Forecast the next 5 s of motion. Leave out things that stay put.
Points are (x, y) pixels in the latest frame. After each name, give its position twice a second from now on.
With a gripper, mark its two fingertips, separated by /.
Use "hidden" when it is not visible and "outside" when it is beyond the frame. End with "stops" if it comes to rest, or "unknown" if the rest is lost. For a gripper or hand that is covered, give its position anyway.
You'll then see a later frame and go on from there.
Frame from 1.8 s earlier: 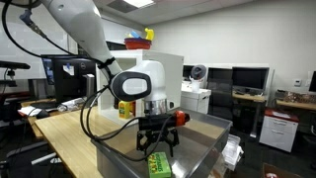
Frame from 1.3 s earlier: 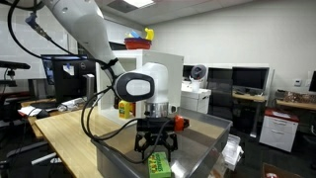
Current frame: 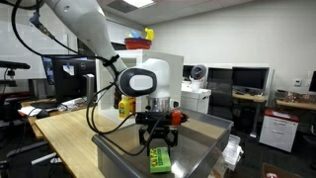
green crayon box: (160, 160) (166, 142) (171, 121) (175, 96) (178, 76) (176, 60) (170, 44) (166, 35) (160, 31) (155, 27) (150, 22)
gripper: (168, 156)/(150, 156) (178, 140)/(159, 139) (180, 120)/(162, 121) (184, 91)/(166, 95) (187, 73)/(169, 79) (187, 61)/(168, 66) (179, 44)/(162, 49) (176, 34)/(159, 39) (167, 31)/(153, 35) (161, 26)/(148, 30) (157, 21)/(144, 25)

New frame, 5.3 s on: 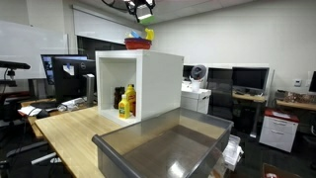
green crayon box: (147, 20) (140, 22) (136, 25) (134, 28) (135, 30) (136, 31) (136, 31) (137, 32) (139, 32) stops
gripper: (153, 18)/(141, 23) (144, 20)/(132, 24) (138, 25)/(126, 28) (137, 28)/(125, 30) (139, 29)/(127, 31) (139, 30)/(128, 32) (139, 31)/(127, 32) (140, 31)/(128, 33) (142, 31)/(130, 33) stops

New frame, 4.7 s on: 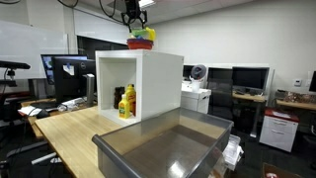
gripper: (143, 31)/(131, 33) (143, 32)/(132, 33) (145, 28)/(131, 30) (145, 23)/(131, 26) (148, 11)/(132, 16) (149, 6)/(133, 11) (149, 13)/(132, 17) (141, 19)/(121, 21) (135, 38)/(115, 40) (124, 52)/(103, 54) (119, 50)/(97, 51)

